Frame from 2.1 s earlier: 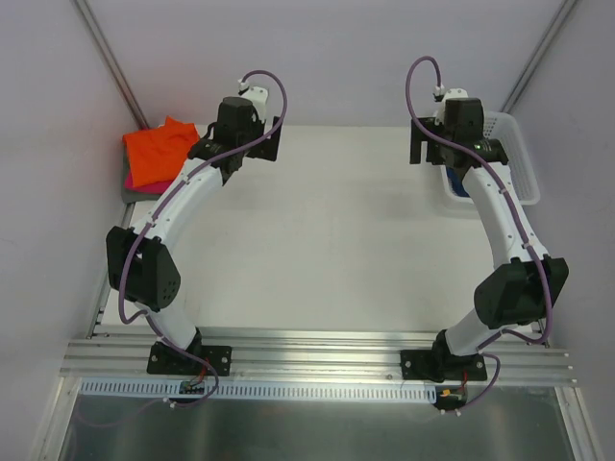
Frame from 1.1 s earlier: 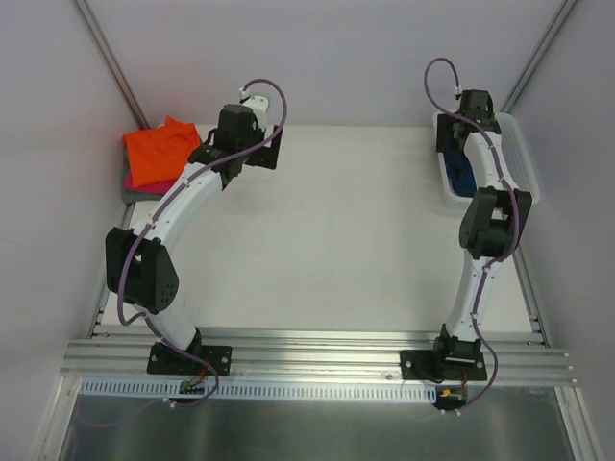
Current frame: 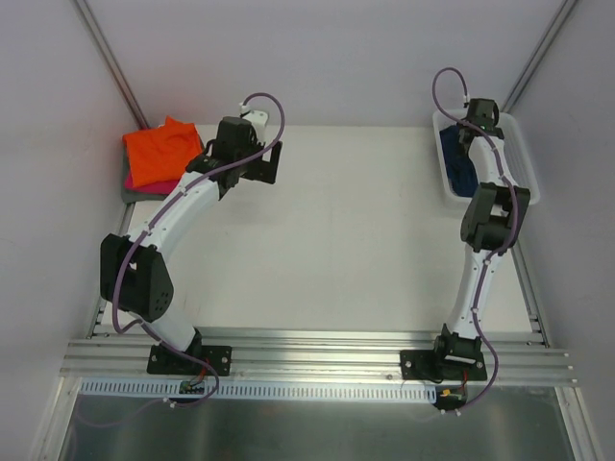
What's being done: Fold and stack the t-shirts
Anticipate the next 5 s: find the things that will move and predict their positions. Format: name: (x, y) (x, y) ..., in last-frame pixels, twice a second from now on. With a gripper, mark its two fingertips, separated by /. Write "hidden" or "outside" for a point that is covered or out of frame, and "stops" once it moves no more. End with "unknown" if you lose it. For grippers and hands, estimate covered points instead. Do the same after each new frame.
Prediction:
navy blue printed t-shirt: (465, 163) (466, 159) (427, 156) (329, 193) (255, 258) (252, 264) stops
robot's left gripper: (241, 162)/(274, 170) (248, 172)/(279, 180) (247, 186)/(278, 193) (209, 189)/(242, 187) (193, 186)/(227, 181) (169, 185)/(203, 174) (163, 187)/(198, 177) (160, 200)/(193, 188) stops
robot's right gripper: (470, 154)/(470, 154) (486, 111)/(486, 111) (422, 98)/(422, 98) (350, 70)/(350, 70) (366, 165)/(398, 153) (304, 191)/(328, 176) (275, 235)/(295, 231) (253, 249)/(271, 240) (255, 234)/(273, 222) (249, 229)/(267, 216) (262, 252)/(274, 244)

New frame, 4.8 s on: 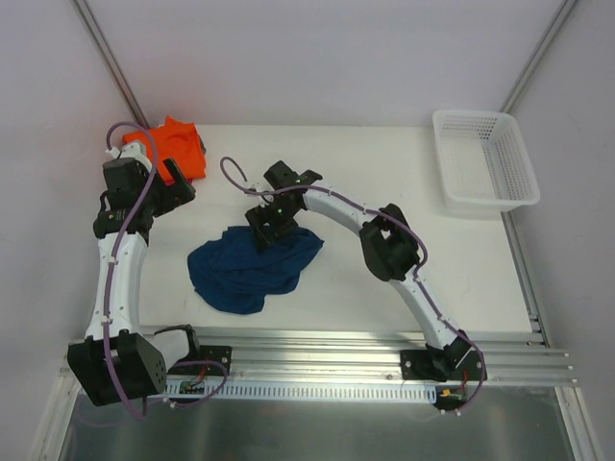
navy blue printed t-shirt: (252, 266) (255, 266) (276, 227) (303, 217) (338, 204) (341, 194) (384, 175) (380, 175) (290, 232) (284, 236) (284, 236)
robot's left gripper: (160, 203)/(192, 188) (162, 203)/(193, 188) (182, 209)/(212, 197) (214, 201)/(243, 195) (237, 195)/(266, 192) (257, 190)/(284, 188) (254, 178)/(282, 177) (197, 143)/(232, 139) (164, 143)/(201, 135) (171, 148)/(205, 139) (177, 161)/(211, 152)
robot's right gripper: (259, 253)/(276, 243) (278, 237)/(278, 237) (312, 159)/(312, 158) (351, 167)/(351, 167) (390, 139)/(390, 139) (389, 123)/(390, 123) (442, 81)/(442, 81) (374, 118)/(375, 118) (286, 187)/(312, 172) (309, 188)/(335, 177) (303, 207)/(323, 199)

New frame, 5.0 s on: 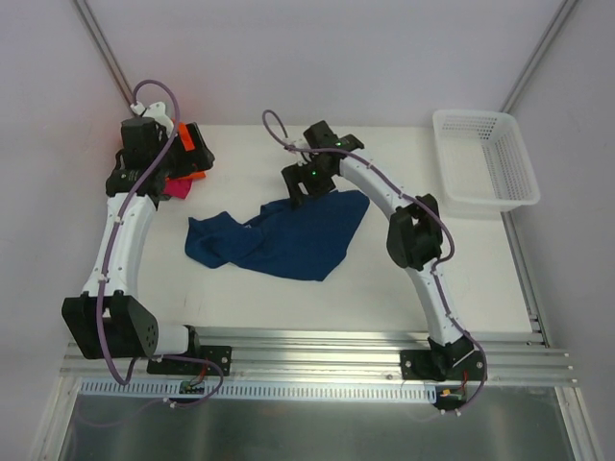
navy blue printed t-shirt: (284, 236) (285, 231) (286, 226) (287, 221) (289, 220) (312, 204) (342, 183) (371, 162) (370, 182) (367, 204) (364, 222)
robot's left gripper: (179, 164)/(212, 155) (179, 167)/(212, 159) (179, 174)/(213, 165) (180, 174)/(213, 166) (178, 172)/(211, 163) (181, 173)/(213, 163) (198, 191)/(227, 180) (249, 180)/(277, 176) (255, 173)/(282, 167) (251, 170)/(278, 162) (250, 169)/(276, 160)
robot's right gripper: (294, 209)/(313, 199) (289, 218)/(307, 207) (294, 204)/(313, 194) (300, 188)/(319, 179) (312, 190)/(321, 186) (318, 193)/(318, 193) (340, 128)/(340, 128) (363, 127)/(364, 127) (334, 151)/(359, 143) (334, 200)/(351, 197) (337, 208)/(350, 206)

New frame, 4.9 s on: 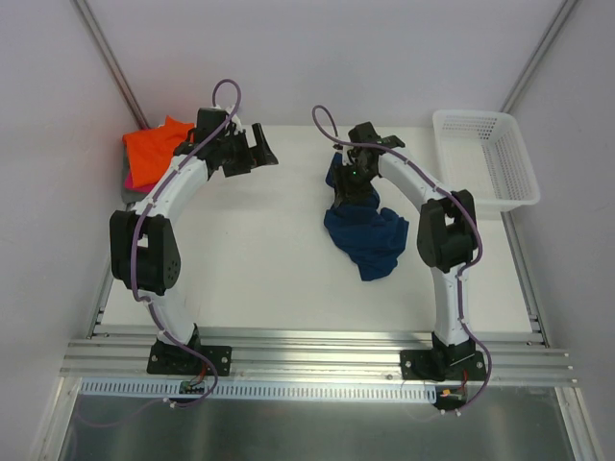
navy blue printed t-shirt: (364, 223) (366, 213) (368, 204) (388, 172) (409, 139) (403, 117) (348, 134) (351, 214) (357, 216) stops
robot's left gripper: (250, 169)/(276, 160) (246, 172)/(272, 162) (252, 174)/(277, 164) (288, 157)/(314, 153) (309, 160)/(335, 159) (295, 131)/(325, 131) (284, 133)/(316, 132) (263, 135)/(295, 132) (249, 160)/(280, 156) (238, 164)/(269, 158) (237, 165)/(269, 160)
robot's right gripper: (337, 207)/(350, 205) (346, 213)/(346, 213) (365, 162)/(366, 162) (380, 114)/(381, 114) (436, 52)/(437, 51) (426, 8)/(427, 8) (404, 38)/(404, 38) (385, 180)/(415, 164) (349, 164)/(374, 151) (359, 155)/(374, 152) (373, 148)/(385, 147)

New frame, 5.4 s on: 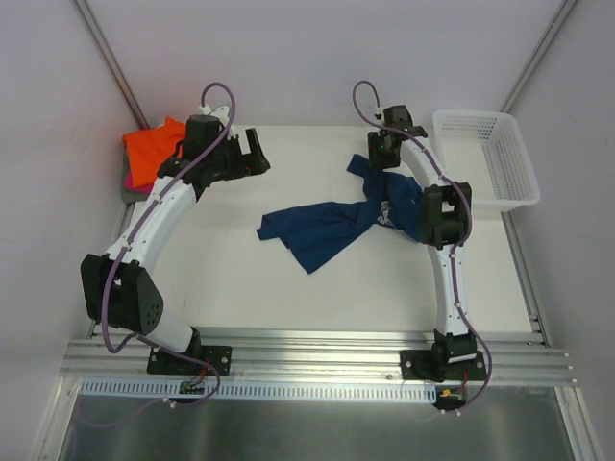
navy blue printed t-shirt: (357, 216) (357, 216) (357, 216) (357, 215) (357, 215) (358, 214) (358, 212) (360, 210) (362, 207) stops
robot's left gripper: (238, 170)/(269, 164) (239, 171)/(269, 165) (250, 221)/(277, 212) (267, 246)/(292, 236) (282, 283)/(306, 274) (310, 269)/(325, 261) (320, 263)/(320, 263) (283, 186)/(289, 185) (295, 266)/(311, 261) (335, 269)/(350, 265) (336, 270)/(350, 266)
robot's right gripper: (370, 168)/(382, 168) (378, 170)/(383, 171) (381, 169)/(381, 169) (382, 165)/(382, 165) (382, 162)/(382, 162) (381, 159)/(381, 159) (381, 157)/(381, 157) (397, 112)/(397, 112) (389, 134)/(389, 134) stops

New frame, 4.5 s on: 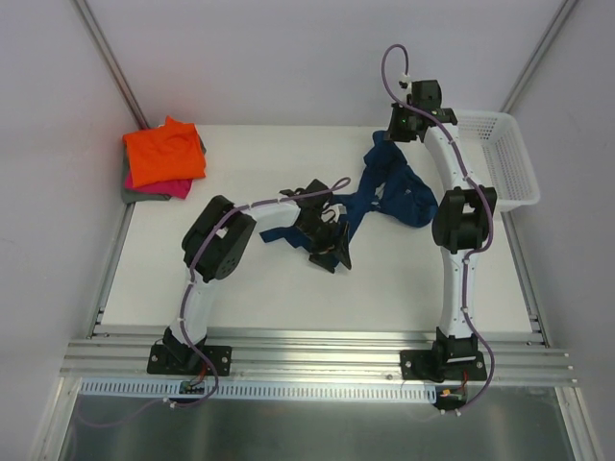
navy blue printed t-shirt: (363, 205) (364, 203) (364, 203) (364, 203) (366, 202) (369, 199) (372, 194) (362, 168) (355, 139) (362, 146) (361, 161)
robot's left gripper: (336, 270)/(351, 266) (336, 269)/(350, 266) (330, 255)/(345, 258) (332, 257)/(343, 259) (333, 259)/(341, 261) (333, 260)/(336, 262) (326, 253)/(327, 254) (272, 112)/(273, 113) (251, 88)/(253, 89) (197, 41)/(199, 42) (153, 25)/(155, 26)
robot's right gripper: (387, 139)/(387, 139) (386, 136)/(386, 136) (386, 133)/(386, 133) (386, 133)/(386, 133) (388, 132)/(388, 132) (393, 129)/(393, 129) (399, 120)/(399, 120) (419, 95)/(419, 95) (443, 66)/(443, 66) (469, 79)/(470, 79) (532, 79)/(532, 79)

